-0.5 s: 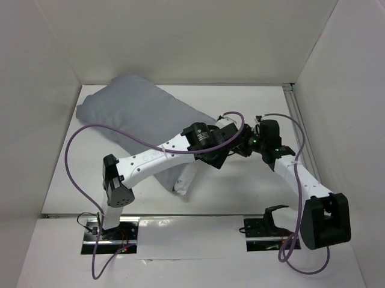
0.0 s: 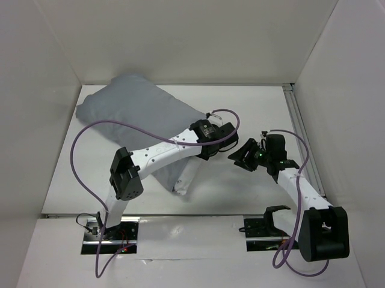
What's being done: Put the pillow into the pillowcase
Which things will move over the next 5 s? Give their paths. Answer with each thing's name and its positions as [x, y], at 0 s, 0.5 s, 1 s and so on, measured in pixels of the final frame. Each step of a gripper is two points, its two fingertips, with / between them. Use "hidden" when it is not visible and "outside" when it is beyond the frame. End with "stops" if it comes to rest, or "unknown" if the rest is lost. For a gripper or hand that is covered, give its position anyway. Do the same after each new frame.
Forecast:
grey pillowcase: [146, 125] [145, 122] [143, 120] [138, 113] [130, 125] [125, 138] [125, 139] [126, 137] [131, 133] [145, 142] [155, 140]
white pillow: [154, 131] [151, 128] [148, 125] [143, 116] hidden hidden hidden hidden hidden [155, 146] [159, 140]
robot's left gripper: [184, 147]/[197, 152] [190, 146]/[190, 146] [195, 145]/[195, 145] [212, 136]/[212, 136] [218, 144]/[218, 144] [203, 129]/[220, 134] [102, 135]/[122, 126] [98, 162]/[108, 153] [102, 135]/[102, 135] [115, 123]/[115, 123] [137, 100]/[151, 98]
robot's right gripper: [229, 156]/[234, 162] [226, 155]/[231, 160] [196, 160]/[201, 163] [180, 129]/[180, 129] [178, 137]/[178, 137] [197, 141]/[200, 147] [207, 150]/[221, 154] [186, 177]/[194, 175] [197, 160]/[197, 160] [219, 144]/[219, 144] [239, 116]/[256, 125]

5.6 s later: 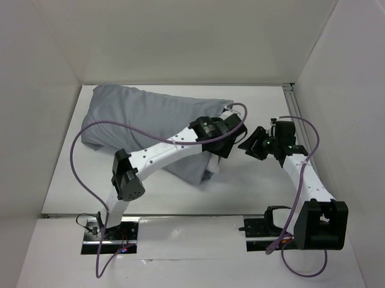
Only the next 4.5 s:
grey pillowcase: [156, 128] [156, 128] [156, 127] [151, 123] [149, 121] [153, 124] [155, 125] [156, 122] [164, 119] [189, 114]
robot's left gripper: [207, 144]/[221, 151] [204, 143]/[216, 149] [208, 144]/[208, 144] [219, 123]/[219, 123] [232, 127]/[232, 127] [222, 118]/[237, 119] [150, 91]/[166, 87] [108, 113]/[122, 107] [128, 126]/[142, 121] [167, 122]/[181, 122]
robot's right gripper: [239, 146]/[246, 152] [238, 148]/[244, 153] [235, 145]/[241, 150] [204, 143]/[204, 143] [181, 143]/[181, 143] [200, 140]/[209, 146] [229, 140]/[243, 147] [168, 144]/[184, 143] [205, 131]/[218, 136] [233, 121]/[248, 127]

